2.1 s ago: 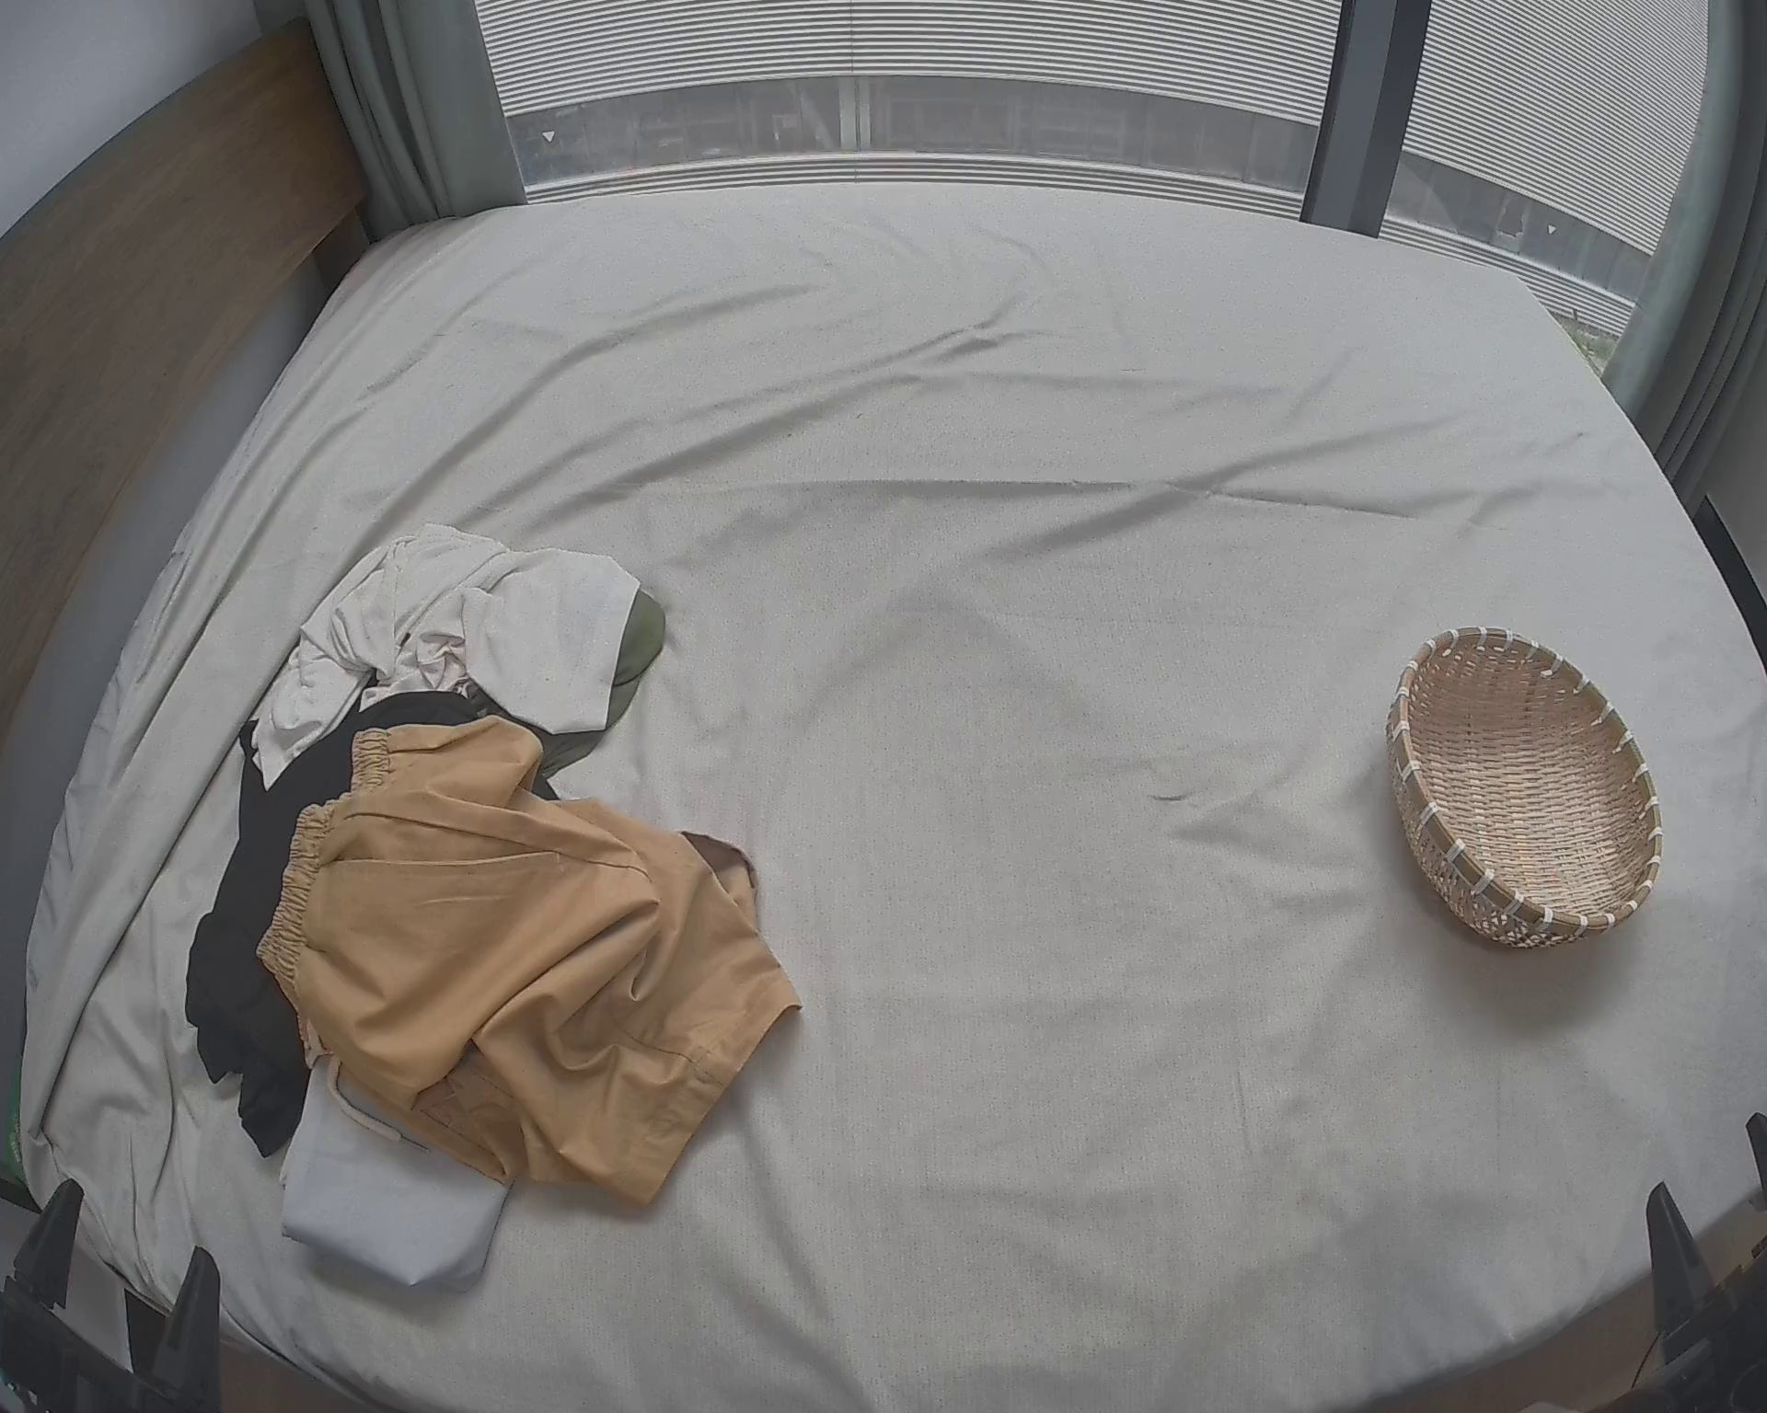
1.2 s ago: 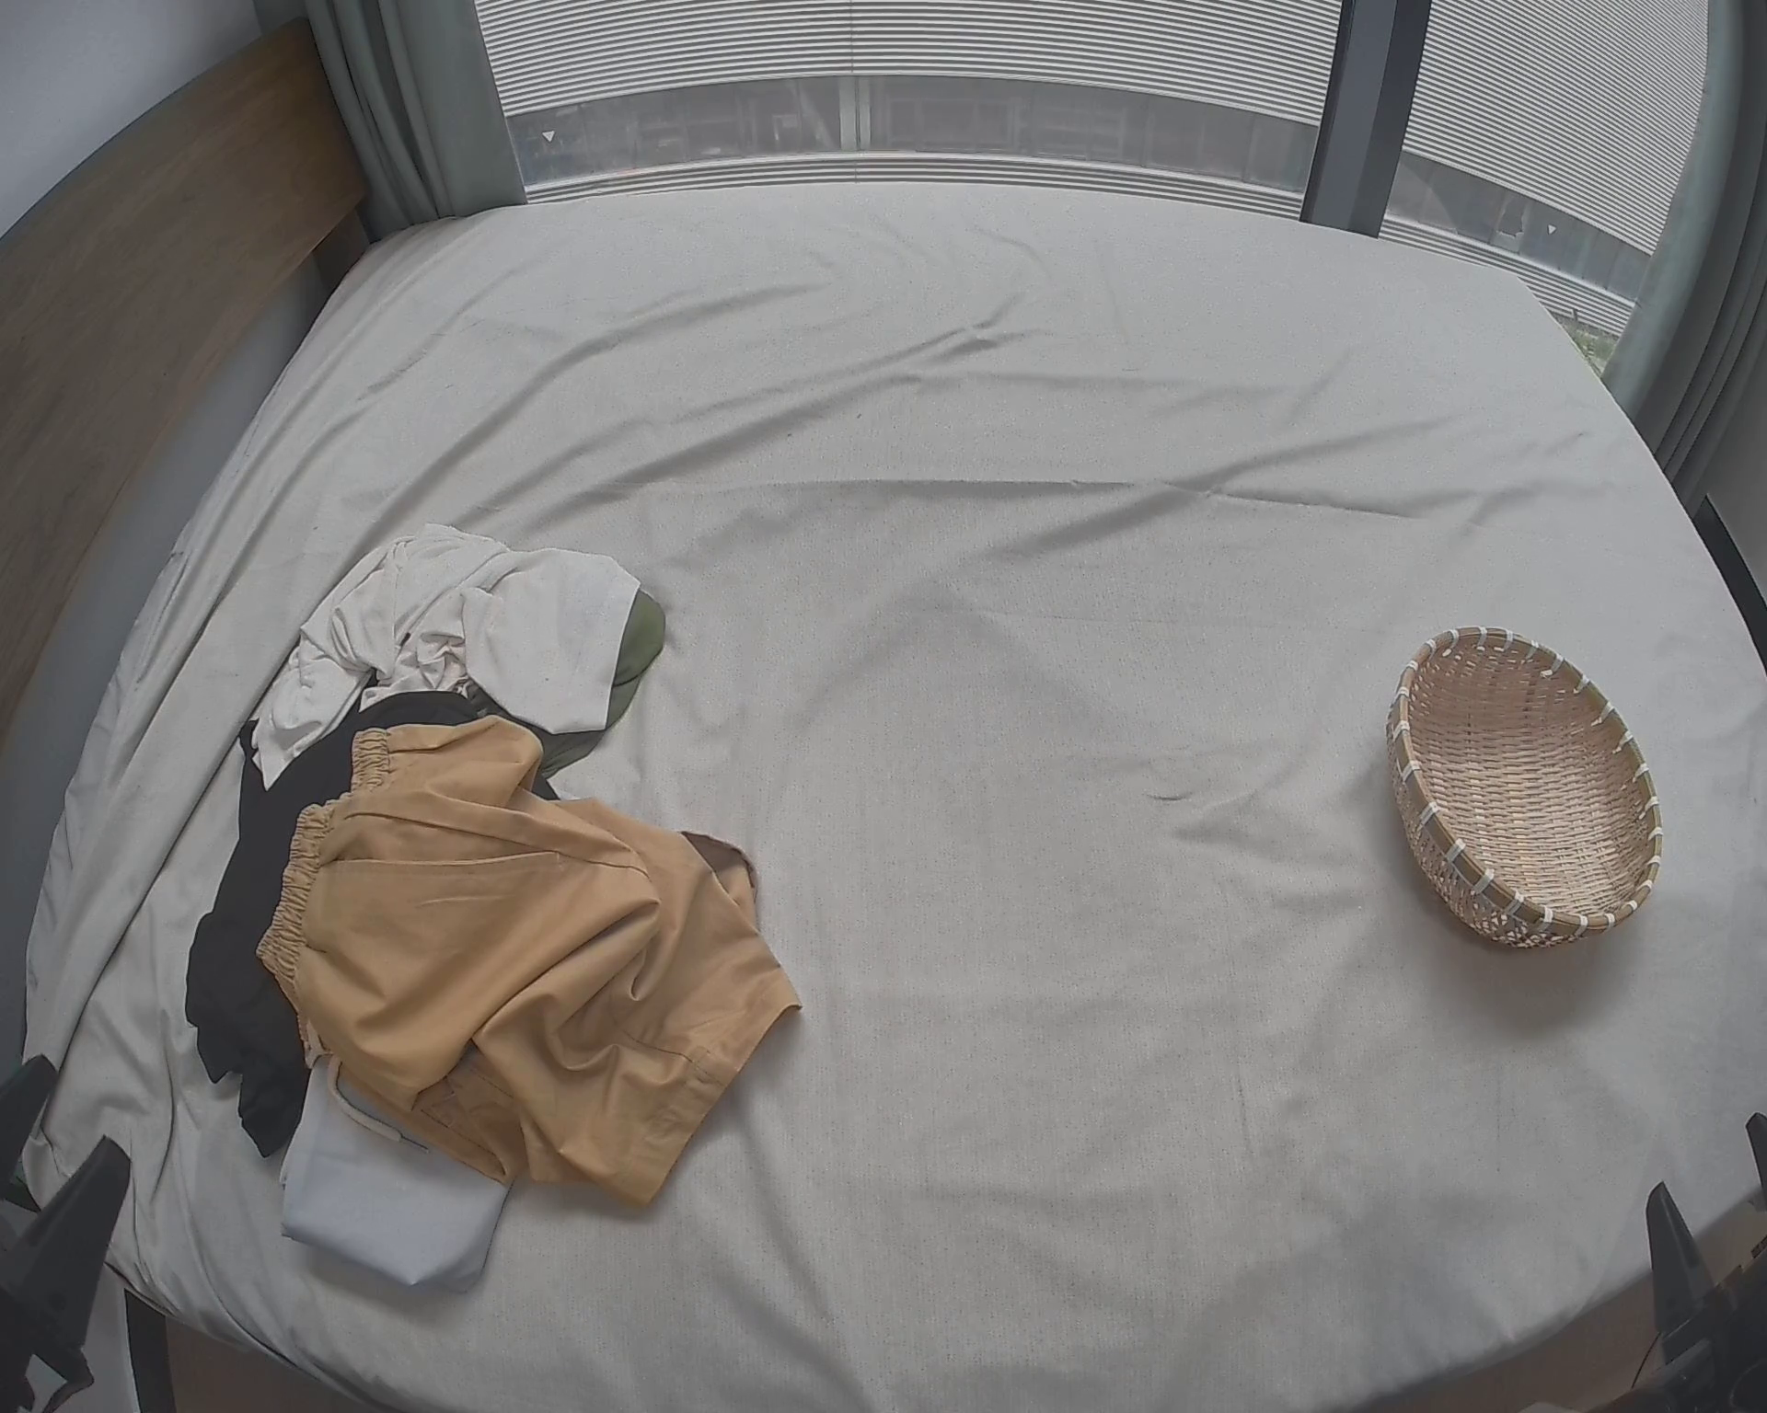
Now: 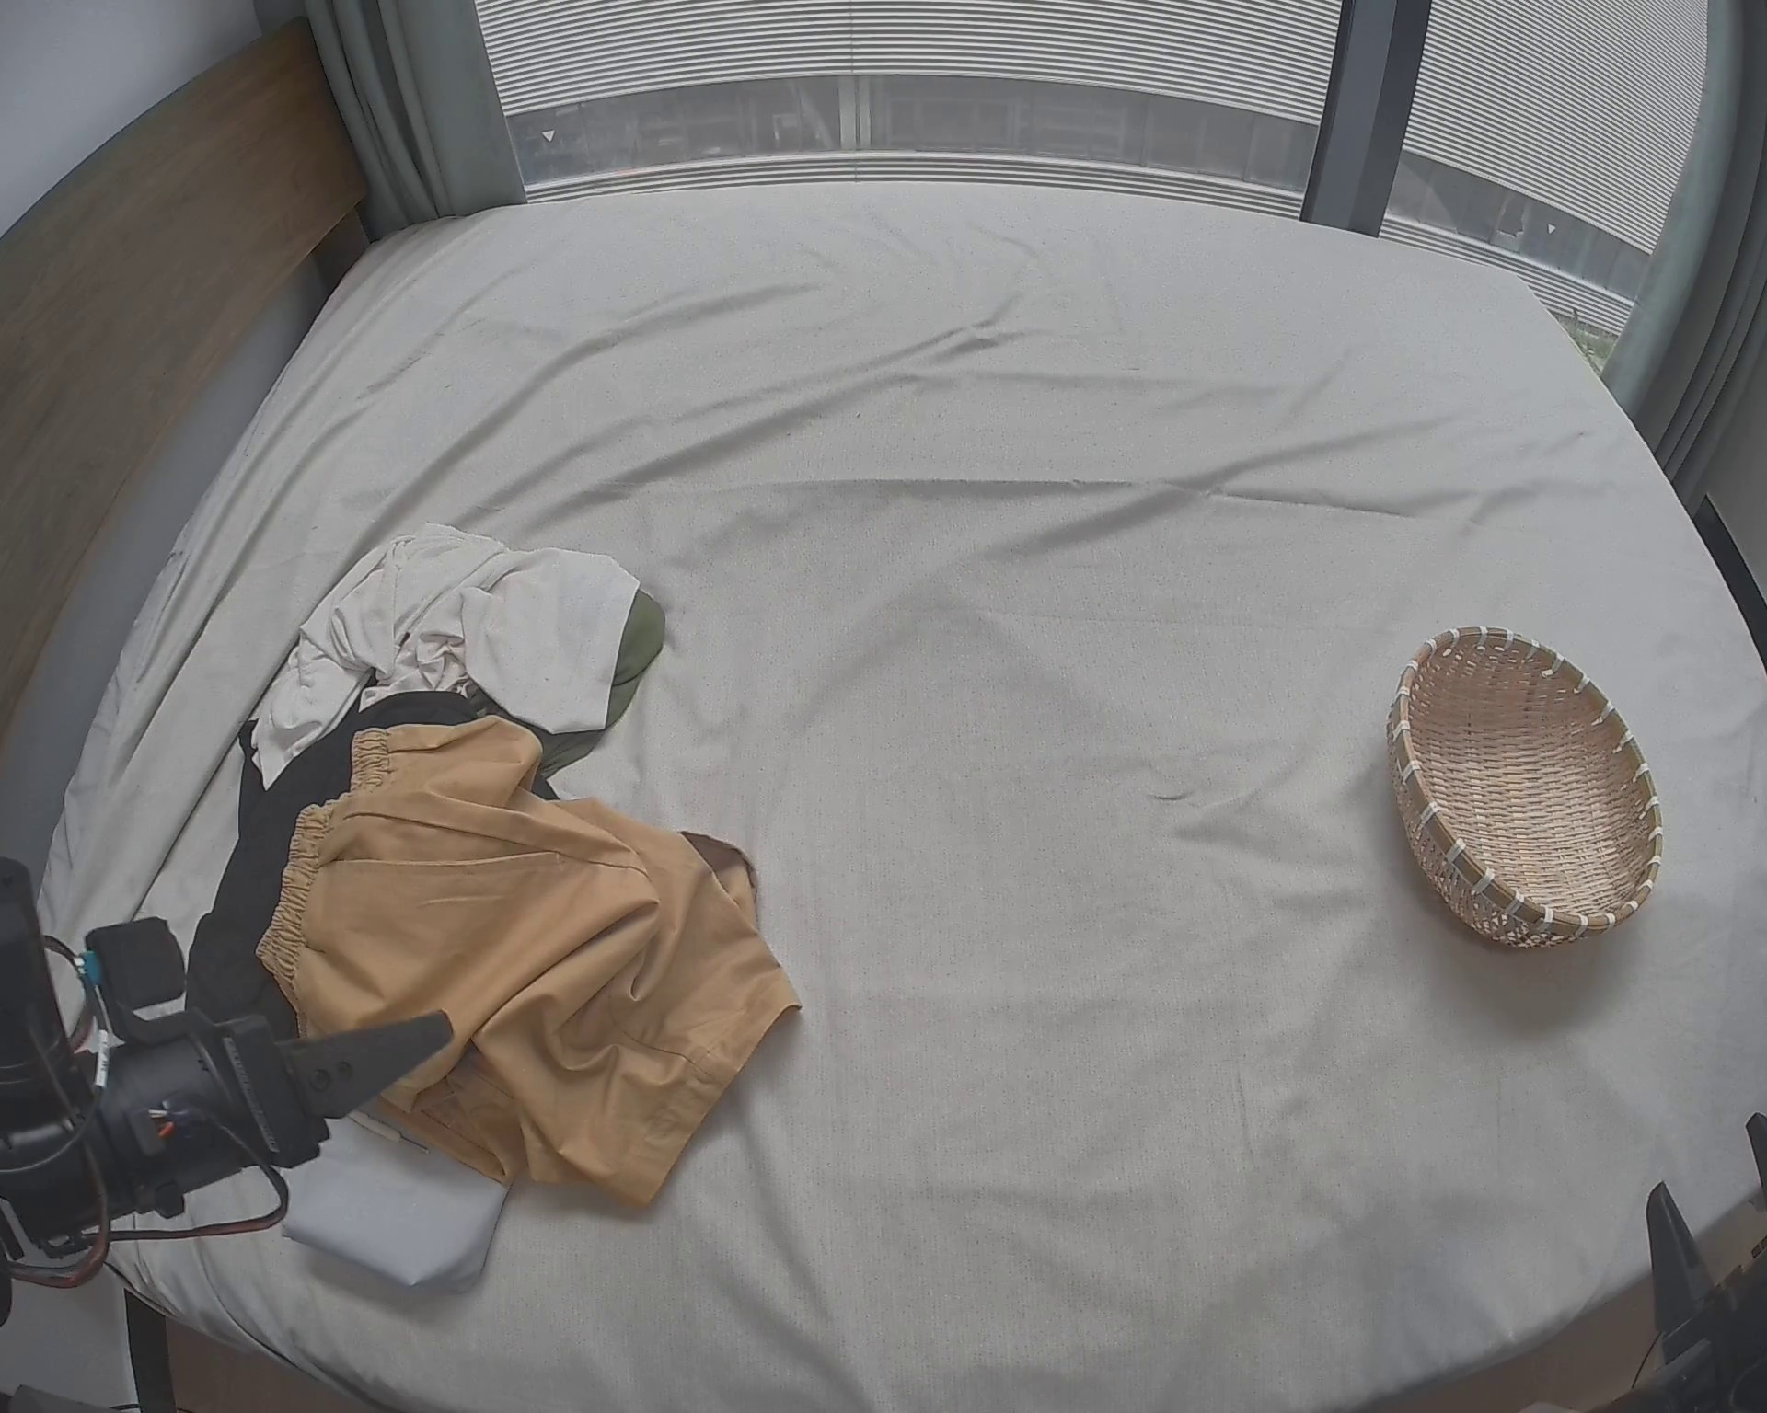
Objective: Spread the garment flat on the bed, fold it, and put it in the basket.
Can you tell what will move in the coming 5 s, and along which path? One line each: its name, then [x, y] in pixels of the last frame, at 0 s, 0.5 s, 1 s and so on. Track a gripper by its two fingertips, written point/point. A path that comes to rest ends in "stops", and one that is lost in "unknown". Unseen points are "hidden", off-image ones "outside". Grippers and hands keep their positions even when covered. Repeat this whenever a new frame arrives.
tan drawstring shorts: [522, 955] [522, 955] [522, 955] [522, 955] [522, 955] [523, 955] [524, 955] [548, 947] [611, 937] [711, 943] [823, 960]
robot's left gripper: [354, 1046]/[454, 1032] [447, 1093]/[558, 1078] [498, 1140]/[614, 1127] [517, 1155]/[632, 1142] [540, 1123]/[650, 1102] [566, 1057]/[666, 1022] [570, 1072]/[668, 1039] [679, 1028]/[686, 1026] [814, 1000]/[821, 999] [950, 979]/[958, 978] [1091, 966]/[1100, 964]

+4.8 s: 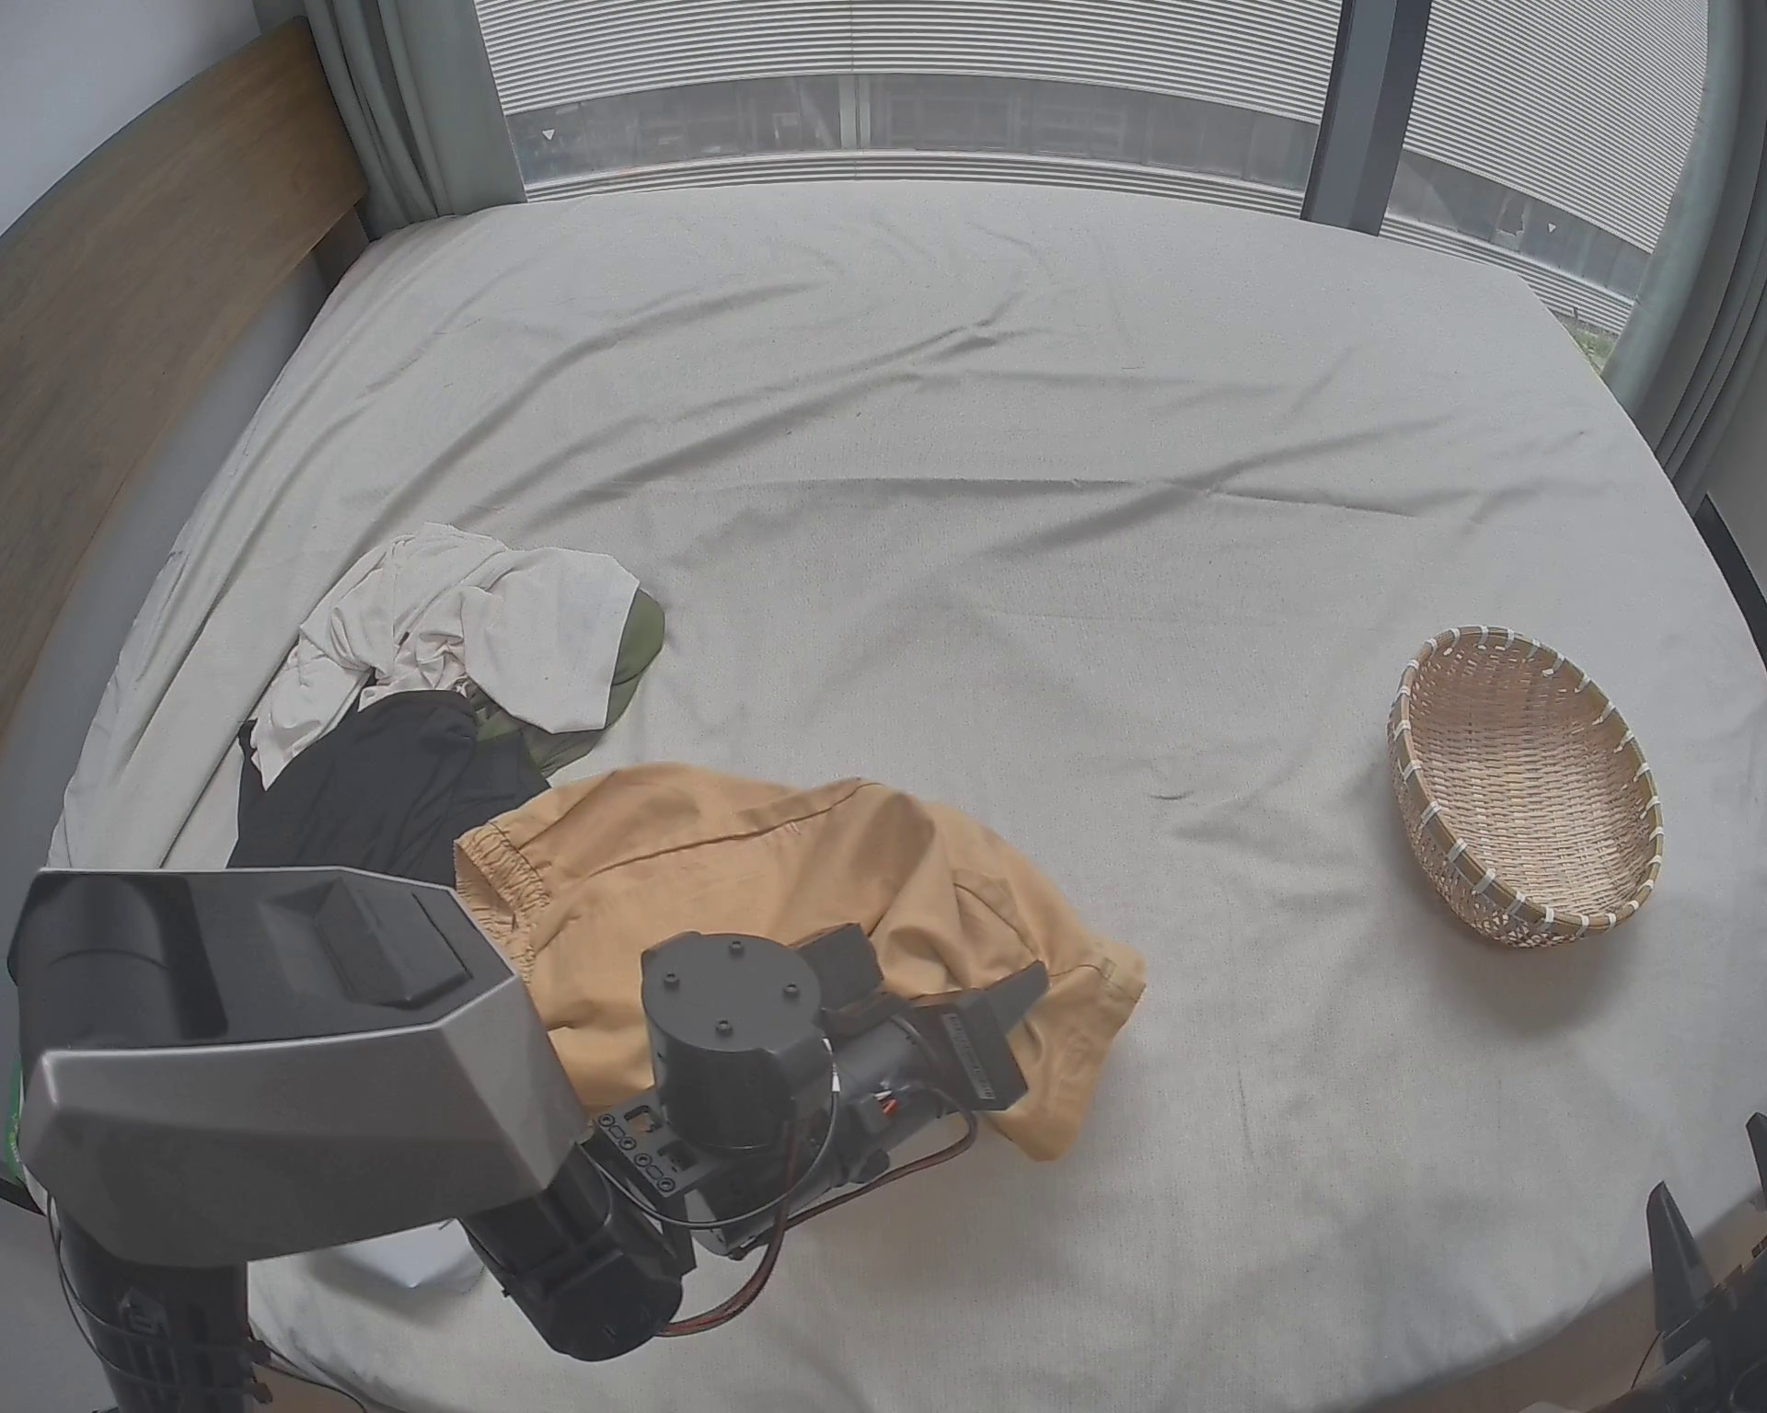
tan drawstring shorts: [779, 955] [889, 969] [927, 983] [917, 1005] stops
robot's left gripper: [1041, 970]/[1050, 969] [1170, 937]/[1179, 935] [1214, 953]/[1228, 950] [1114, 1092]/[1250, 1085] [976, 1166]/[1118, 1174] [669, 1054]/[789, 1047] [593, 1060]/[698, 1041] [668, 1042]/[776, 1022] [691, 956]/[798, 927] [707, 912]/[815, 881] [732, 926]/[840, 894]

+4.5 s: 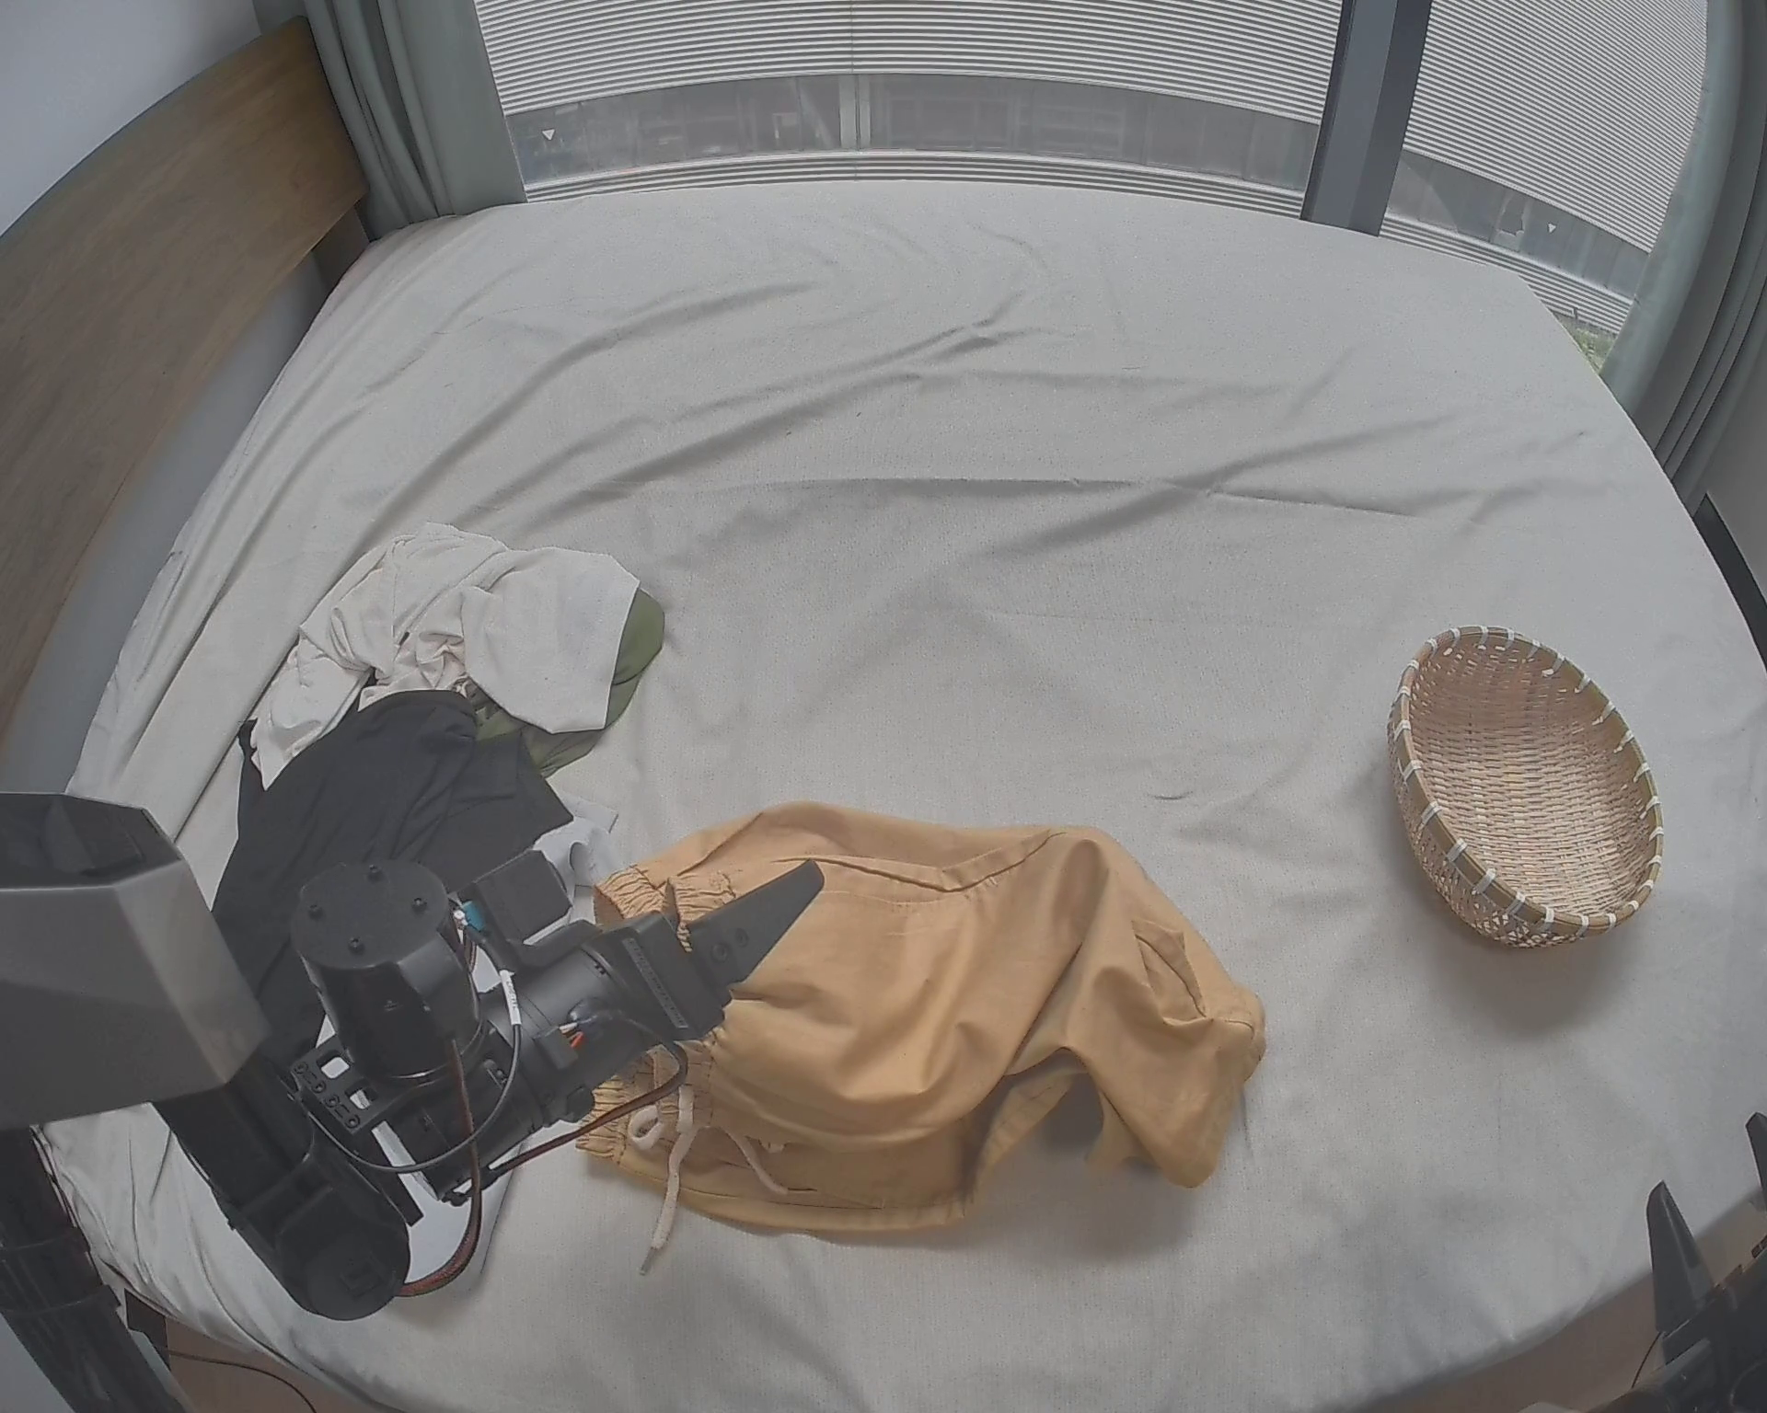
tan drawstring shorts: [914, 1016] [914, 1016] [914, 1016] [914, 1016] [907, 1011] [901, 1006] [894, 1002] [892, 1000] [883, 990] stops
robot's left gripper: [707, 912]/[815, 881] [732, 926]/[840, 894] [724, 897]/[822, 857] [777, 880]/[783, 876] [741, 852]/[747, 850] [685, 815]/[691, 814] [655, 803]/[661, 801] [646, 795]/[651, 793] [617, 767]/[622, 764] [595, 760]/[600, 757] [582, 765]/[587, 762]
robot's right gripper: [1668, 1177]/[1758, 1113] [1668, 1177]/[1758, 1113] [1668, 1177]/[1758, 1113] [1668, 1177]/[1758, 1113] [1668, 1177]/[1758, 1113] [1667, 1178]/[1757, 1113] [1685, 1162]/outside [1743, 1046]/outside [1518, 944]/[1580, 948] [1364, 991]/[1448, 1001] [1291, 1015]/[1373, 1037]

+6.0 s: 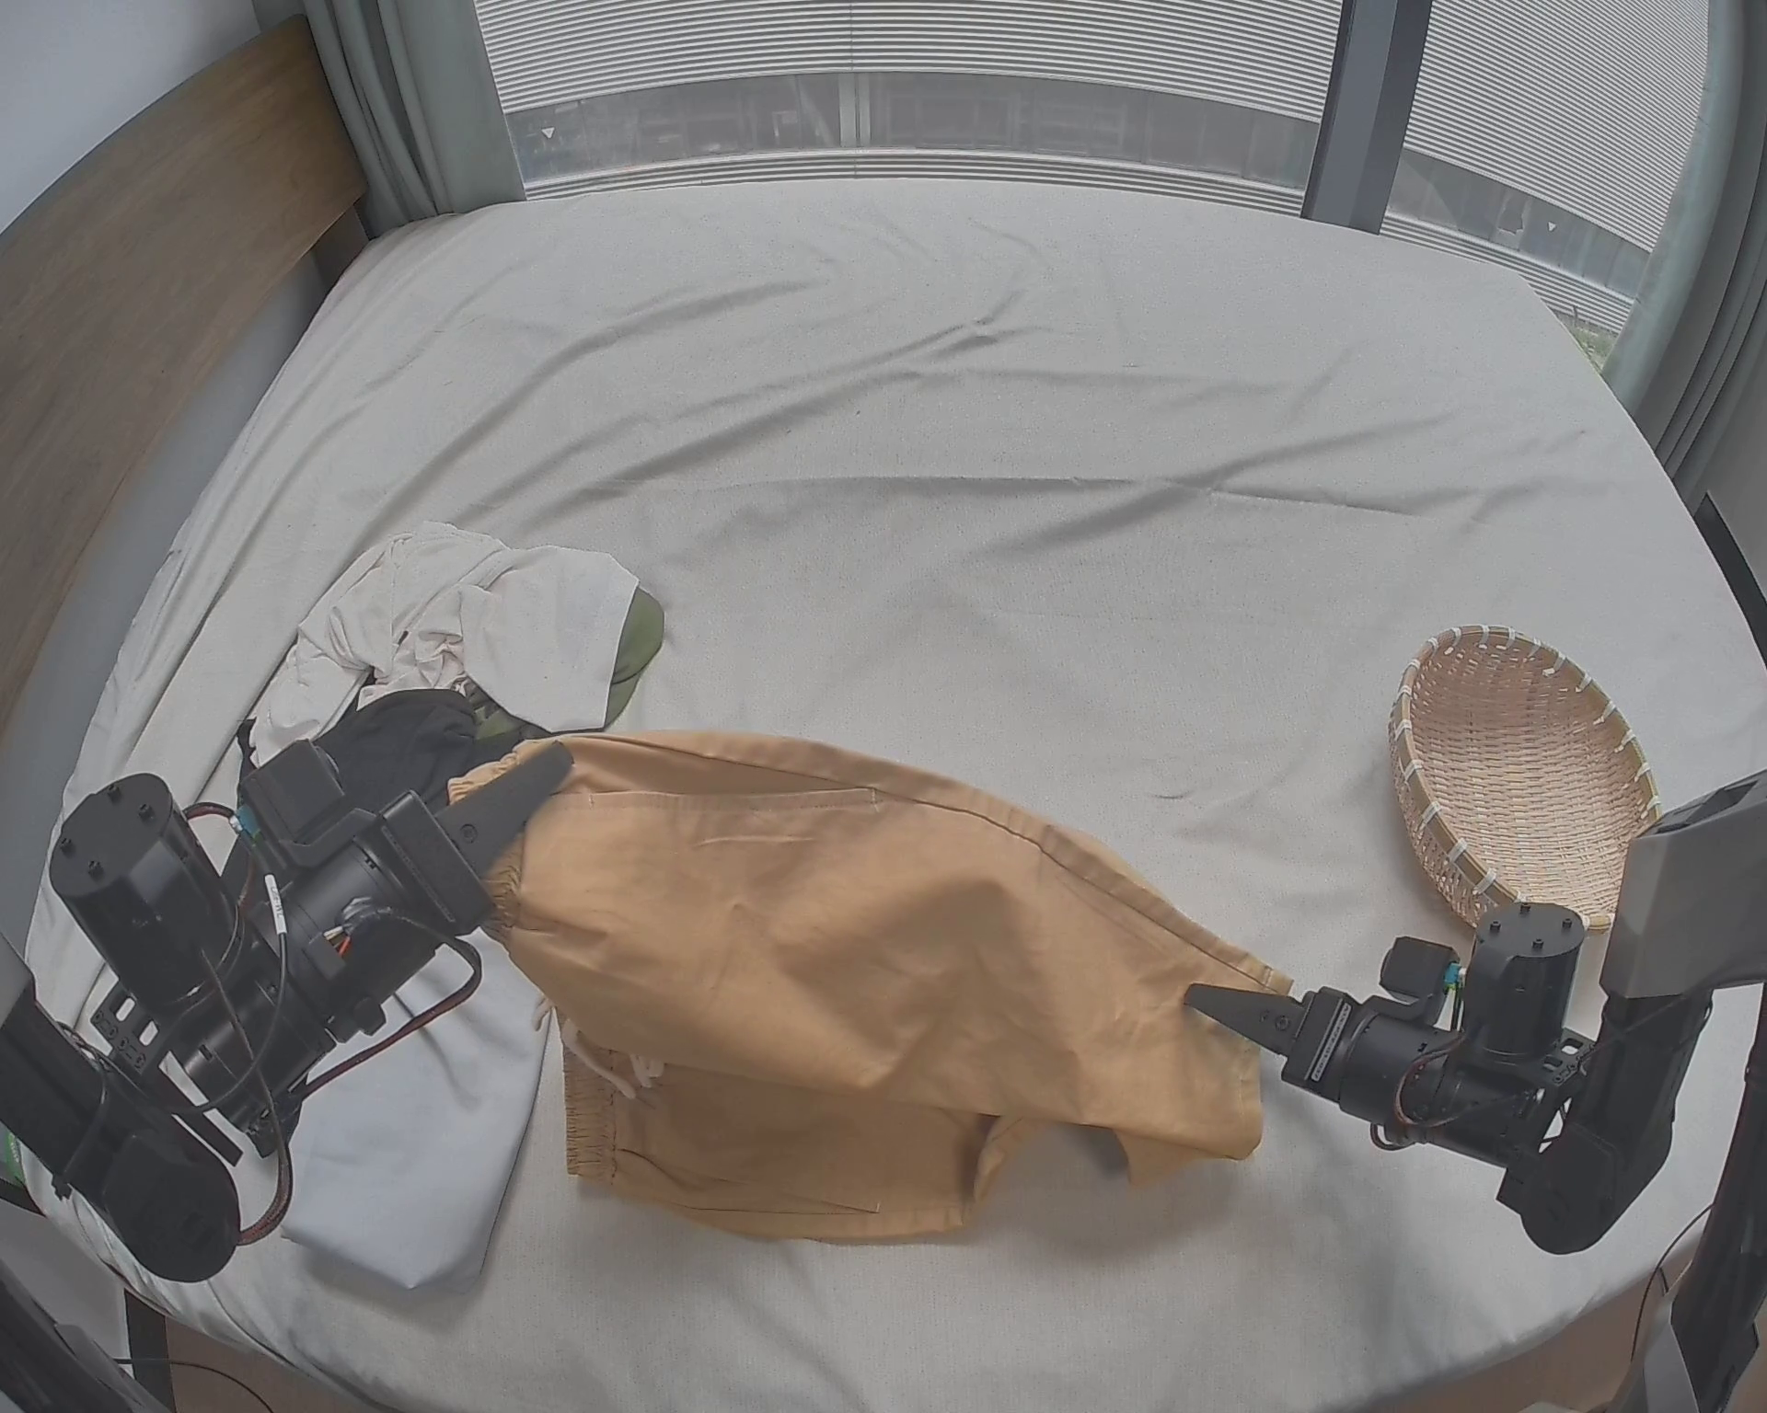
robot's right gripper: [1194, 982]/[1263, 1020] [1207, 922]/[1260, 973] [1251, 894]/[1294, 951] [1256, 873]/[1285, 944] [1225, 906]/[1263, 972] [1177, 892]/[1218, 956] [1179, 883]/[1224, 940] [1154, 892]/[1203, 942] [1184, 844]/[1227, 897] [1197, 866]/[1211, 884] [1242, 883]/[1245, 888]

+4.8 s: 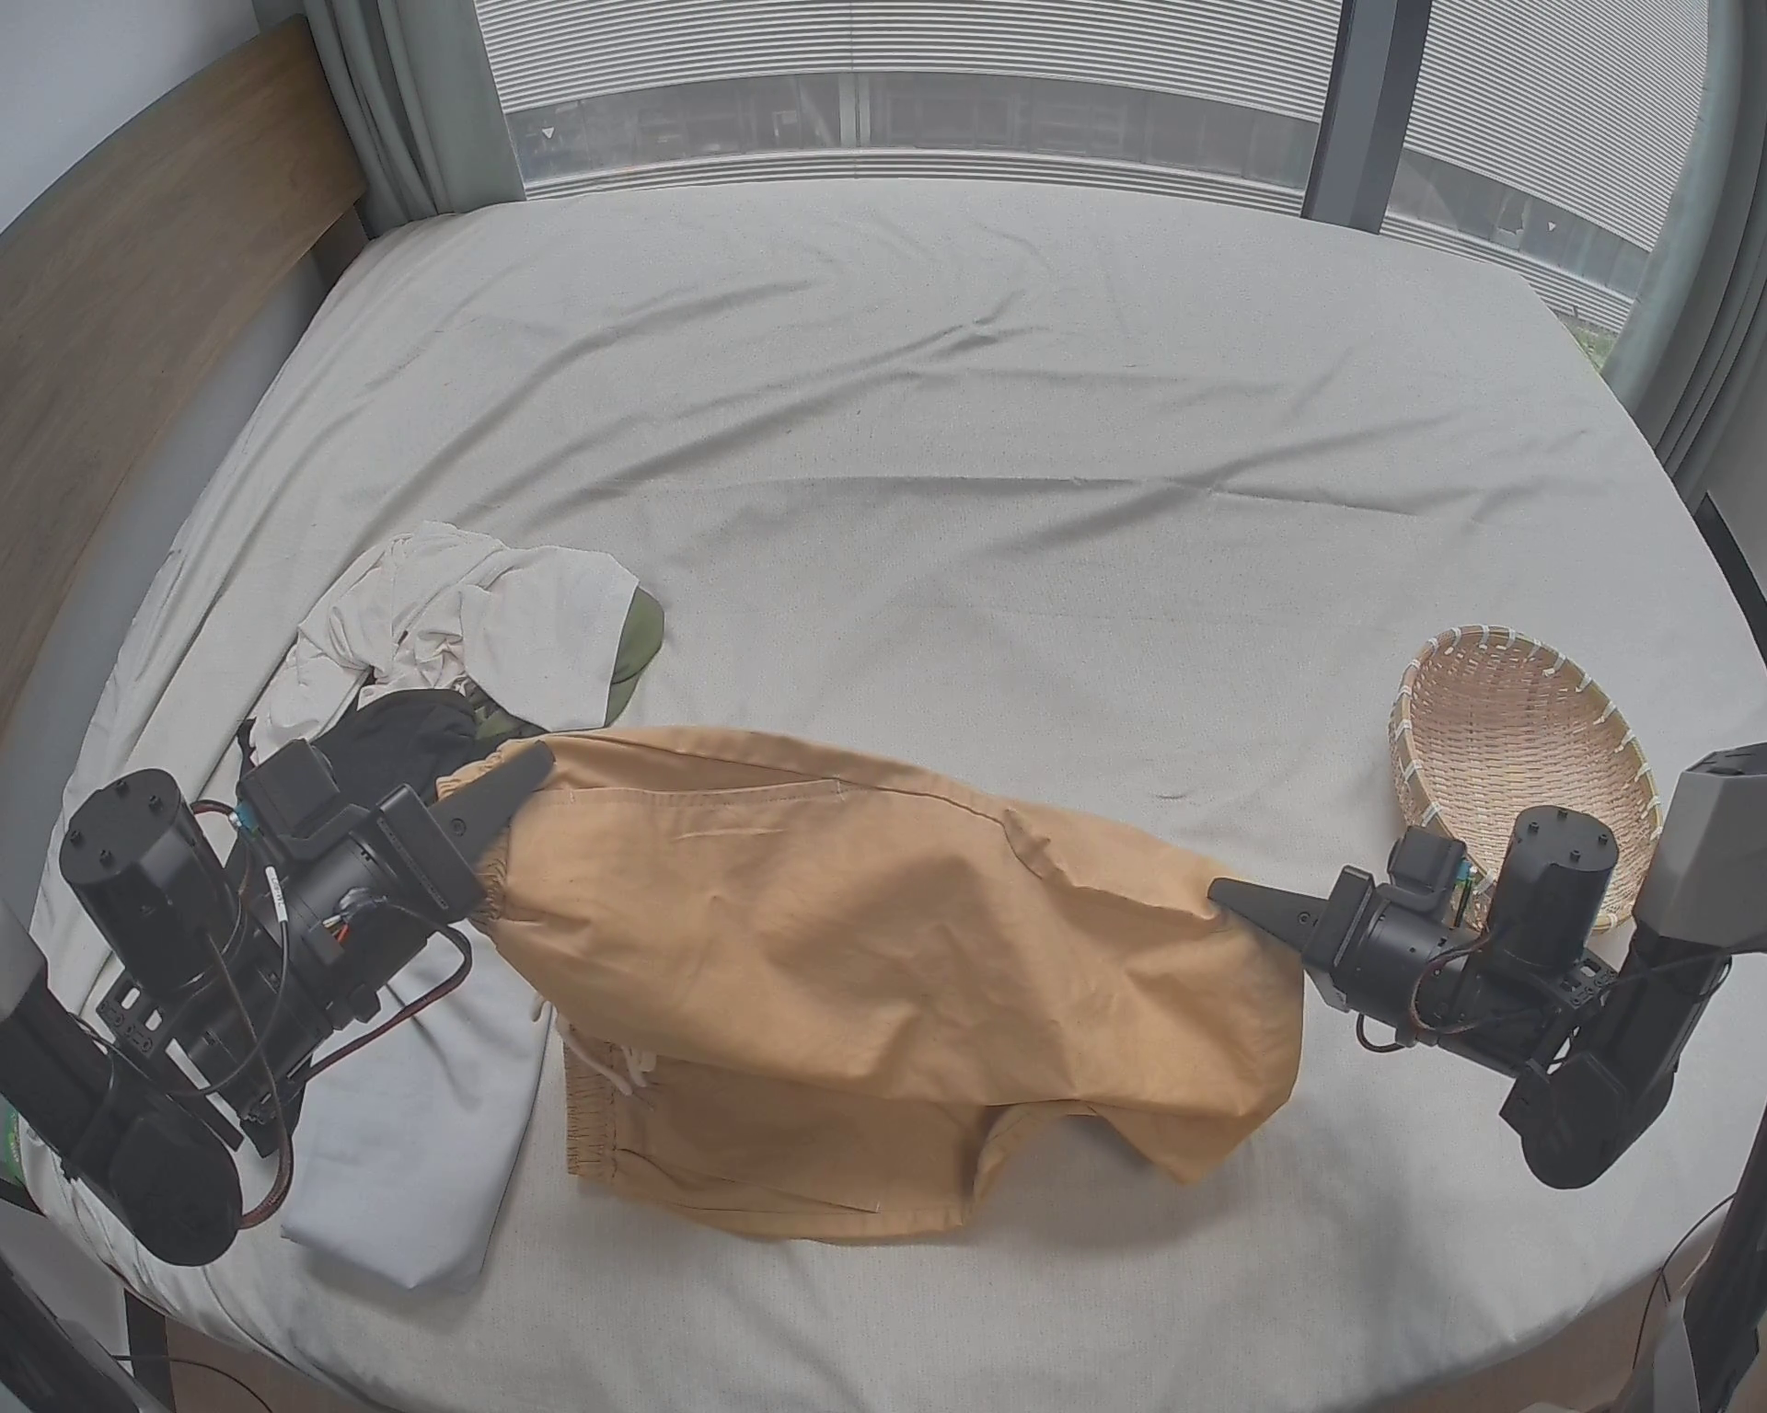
tan drawstring shorts: [867, 971] [861, 969] [857, 968] [853, 966] [877, 947] [908, 912] [914, 894] [900, 878] [881, 867] [892, 856] [898, 848]
robot's left gripper: [536, 755]/[541, 752] [529, 743]/[534, 740] [522, 733]/[527, 730] [519, 736]/[524, 733] [560, 720]/[564, 717] [491, 660]/[493, 660] [459, 678]/[461, 678] [407, 636]/[408, 634] [448, 591]/[451, 588] [514, 563]/[518, 559] [545, 529]/[550, 526]
robot's right gripper: [1221, 880]/[1223, 883] [1219, 896]/[1255, 932] [1165, 893]/[1213, 924] [1187, 897]/[1192, 900] [1272, 835]/[1274, 837] [1415, 742]/[1414, 743] [1480, 686]/[1480, 687] [1472, 650]/[1472, 652] [1384, 611]/[1385, 614] [1339, 570]/[1341, 572] [1304, 562]/[1306, 565]

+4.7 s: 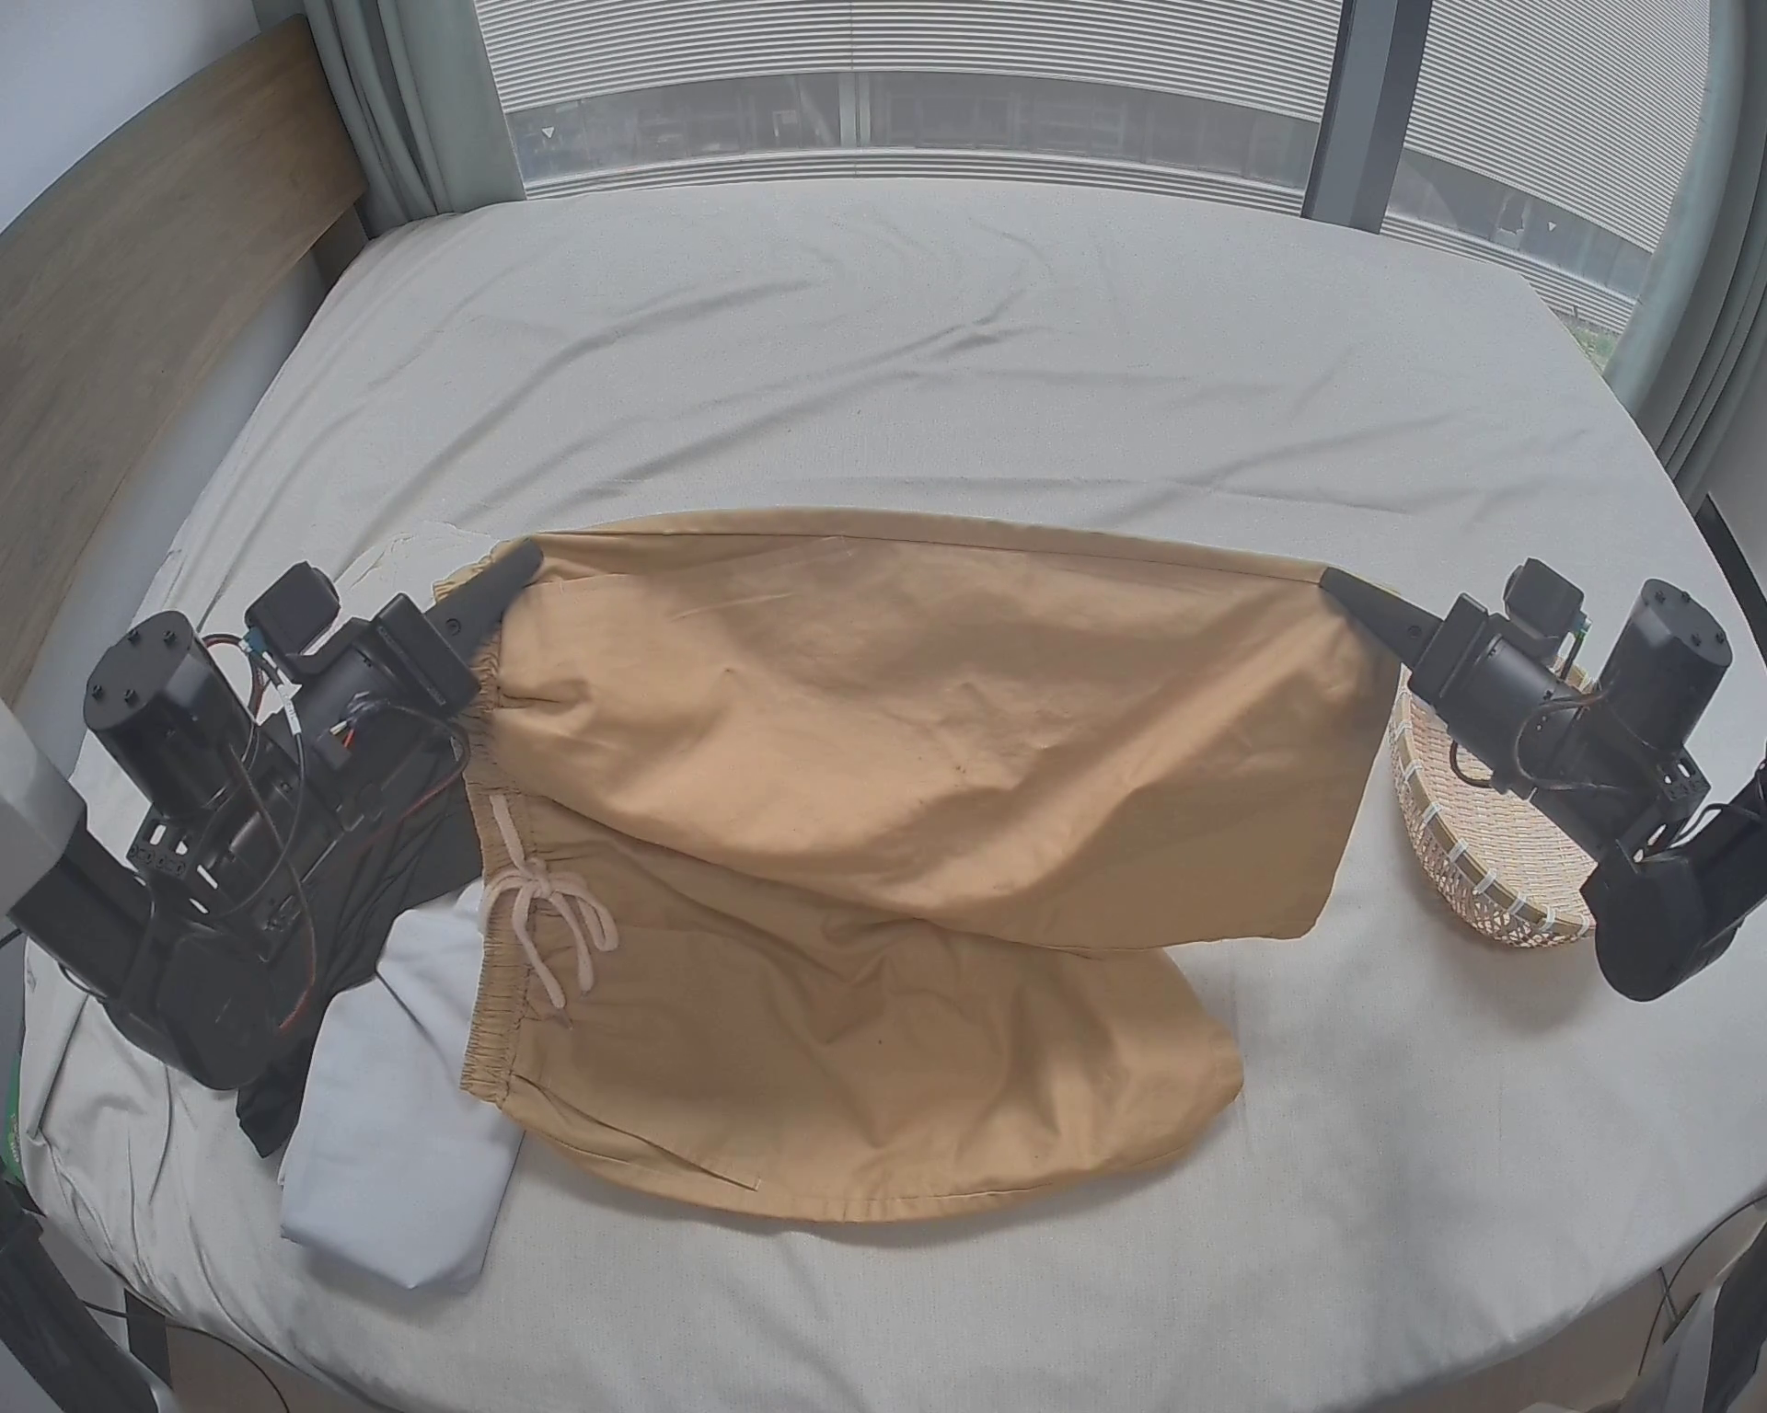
tan drawstring shorts: [900, 853] [897, 845] [871, 872] [856, 897] [859, 905] [859, 905] [859, 905] [863, 917] stops
robot's left gripper: [531, 550]/[535, 546] [561, 532]/[565, 529] [552, 565]/[622, 512] [515, 655]/[594, 607] [459, 757]/[535, 722] [558, 864]/[641, 860] [562, 886]/[646, 884] [560, 886]/[643, 884] [558, 897]/[642, 895] [559, 908]/[643, 907] [564, 916]/[649, 914]
robot's right gripper: [1328, 570]/[1330, 573] [1292, 556]/[1295, 559] [1279, 535]/[1327, 582] [1274, 706]/[1328, 738] [1229, 861]/[1293, 874] [1193, 1020]/[1268, 1022] [1185, 1055]/[1234, 1054] [1203, 1141]/[1207, 1140] [1158, 1193]/[1162, 1192] [1108, 1207]/[1177, 1189] [1121, 1100]/[1201, 1116]

